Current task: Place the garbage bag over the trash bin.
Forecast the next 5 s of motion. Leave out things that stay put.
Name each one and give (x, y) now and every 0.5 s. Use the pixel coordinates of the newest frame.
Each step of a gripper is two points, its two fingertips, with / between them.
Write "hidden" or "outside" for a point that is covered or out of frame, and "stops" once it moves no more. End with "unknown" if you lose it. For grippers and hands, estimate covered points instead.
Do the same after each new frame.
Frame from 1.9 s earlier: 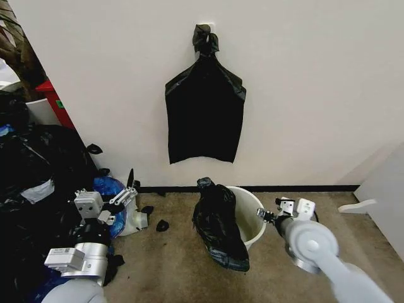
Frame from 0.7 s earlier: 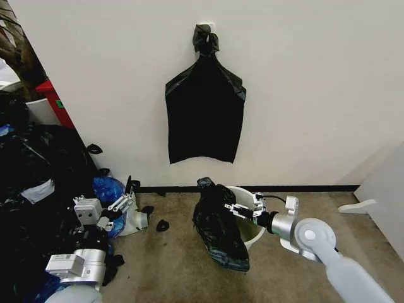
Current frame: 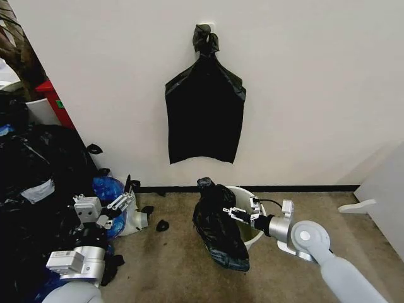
robot's left gripper: (92, 178)/(127, 177) (91, 178)/(126, 176) (99, 179)/(133, 179) (134, 190)/(162, 196) (171, 199)/(194, 206) (182, 196)/(205, 203) (186, 205)/(209, 211) (194, 211)/(216, 216) (195, 213)/(217, 217) (201, 220)/(212, 222) (203, 224)/(204, 224)
robot's right gripper: (226, 211)/(219, 207) (222, 212)/(221, 212) (223, 211)/(223, 211) (226, 210)/(225, 210) (227, 210)/(227, 210) stops

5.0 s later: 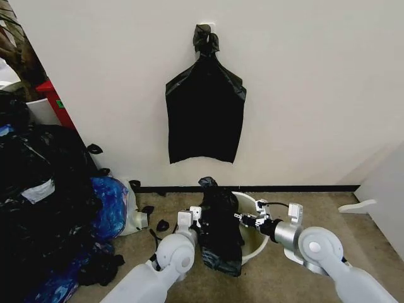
black garbage bag: (220, 227) (217, 228) (214, 223) (213, 213) (215, 203) (221, 195) (221, 194) (222, 193) (222, 188) (223, 183) (227, 179)
white trash bin: (235, 227) (230, 227) (220, 226) (215, 222) (216, 218) (221, 215) (220, 214) (219, 212) (218, 207) (218, 202) (221, 199)
robot's left gripper: (203, 224)/(204, 224) (196, 224)/(196, 224) (188, 222)/(188, 222) (180, 213)/(180, 213) (183, 202)/(184, 202) (188, 199)/(188, 199) (190, 196)/(190, 196) (186, 198)/(187, 198) (185, 195)/(186, 195) (185, 190)/(186, 190) (189, 188)/(190, 188)
robot's right gripper: (230, 211)/(230, 211) (233, 212)/(232, 212) (239, 204)/(239, 204) (242, 194)/(242, 194) (264, 188)/(264, 188) (266, 192)/(266, 193) (265, 205)/(265, 205) (283, 185)/(272, 187) (279, 196)/(257, 184) (251, 205)/(239, 186) (250, 202)/(238, 182)

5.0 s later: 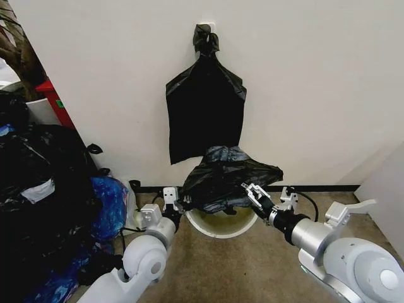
black garbage bag: (227, 179) (227, 177) (228, 174) (228, 173) (223, 172) (221, 174) (218, 172) (223, 160) (229, 160) (230, 159) (232, 158)
white trash bin: (221, 199) (222, 197) (223, 195) (222, 193) (218, 186) (216, 189) (214, 187) (218, 175) (223, 176) stops
robot's left gripper: (189, 188)/(190, 188) (190, 187)/(190, 187) (190, 184)/(190, 184) (190, 183)/(191, 183) (184, 178)/(184, 178) (182, 184)/(183, 184) (182, 183)/(182, 183) (189, 172)/(189, 172) (190, 169)/(191, 169) (191, 166)/(192, 166) (191, 163)/(192, 163)
robot's right gripper: (250, 202)/(238, 182) (245, 202)/(234, 184) (239, 195)/(234, 188) (239, 193)/(239, 193) (243, 206)/(243, 206) (238, 202)/(238, 202) (239, 194)/(239, 194) (246, 178)/(238, 171) (234, 191)/(224, 172) (240, 193)/(228, 173) (241, 193)/(228, 173)

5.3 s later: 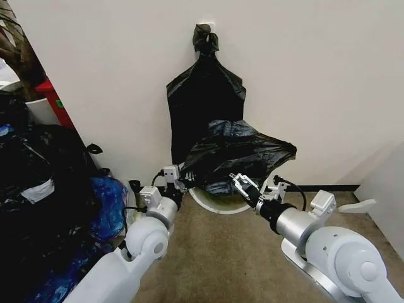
black garbage bag: (233, 157) (234, 155) (232, 155) (229, 156) (223, 160) (220, 166) (219, 169) (219, 171) stops
white trash bin: (225, 174) (225, 174) (225, 173) (222, 170) (217, 165) (213, 163) (213, 164) (213, 165) (213, 167) (212, 168) (210, 165)
robot's left gripper: (192, 162)/(193, 162) (192, 163)/(193, 163) (191, 163)/(191, 163) (187, 163)/(187, 163) (181, 160)/(182, 160) (179, 159)/(180, 159) (178, 160)/(179, 160) (181, 164)/(181, 164) (182, 169)/(182, 169) (178, 166)/(178, 166) (176, 163)/(176, 162)
robot's right gripper: (241, 192)/(227, 172) (238, 184)/(227, 169) (235, 179)/(231, 174) (236, 182)/(236, 182) (238, 196)/(238, 196) (225, 216)/(225, 216) (225, 218)/(225, 218) (232, 215)/(232, 215) (237, 211)/(237, 210) (254, 213)/(244, 212) (269, 219)/(245, 219)

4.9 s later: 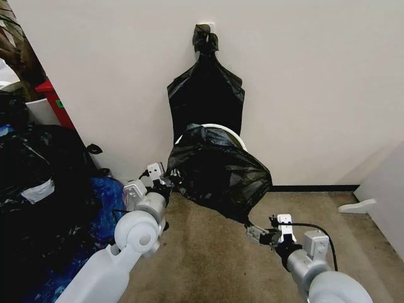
black garbage bag: (218, 174) (215, 173) (215, 183) (219, 200) (221, 205) (223, 207) (225, 206) (230, 206) (235, 210) (240, 213) (225, 201)
white trash bin: (211, 165) (208, 165) (209, 174) (215, 190) (218, 194) (219, 196) (221, 200) (226, 208) (233, 213) (239, 215) (224, 202)
robot's left gripper: (177, 163)/(177, 163) (174, 162)/(174, 162) (177, 172)/(177, 172) (181, 176)/(182, 176) (185, 180)/(185, 181) (186, 181)/(186, 181) (186, 184)/(186, 184) (191, 191)/(192, 191) (200, 191)/(200, 191) (204, 189)/(205, 190) (192, 185)/(192, 185)
robot's right gripper: (267, 217)/(245, 218) (279, 223)/(251, 223) (291, 199)/(262, 199) (266, 164)/(239, 179) (250, 168)/(232, 179) (242, 180)/(237, 183) (243, 174)/(243, 174) (258, 155)/(258, 155) (259, 173)/(259, 173) (263, 176)/(263, 176) (277, 169)/(268, 178)

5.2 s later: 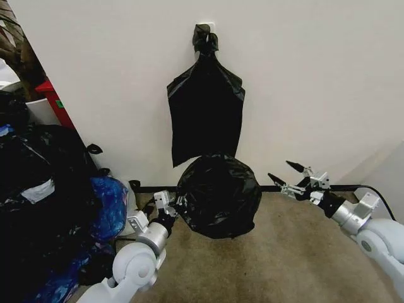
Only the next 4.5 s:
black garbage bag: (218, 196) (216, 190) (215, 184) (217, 181) (218, 181) (218, 181) (222, 180) (224, 180) stops
white trash bin: (218, 196) (219, 190) (220, 185) (222, 183) (222, 183) (222, 183) (223, 181) (224, 181) (227, 181) (230, 180)
robot's left gripper: (187, 188)/(188, 188) (187, 192)/(187, 191) (189, 189)/(189, 189) (192, 187)/(192, 186) (192, 186)/(192, 186) (191, 186)/(192, 186) (192, 185)/(192, 185) (193, 185)/(194, 185) (193, 185)/(193, 185) (197, 188)/(197, 188)
robot's right gripper: (284, 164)/(270, 175) (286, 179)/(272, 175) (265, 205)/(257, 204) (266, 201)/(259, 200) (260, 199)/(257, 199) (257, 199)/(257, 199) (265, 205)/(265, 205) (275, 211)/(275, 211) (274, 209)/(271, 209) (276, 201)/(271, 201)

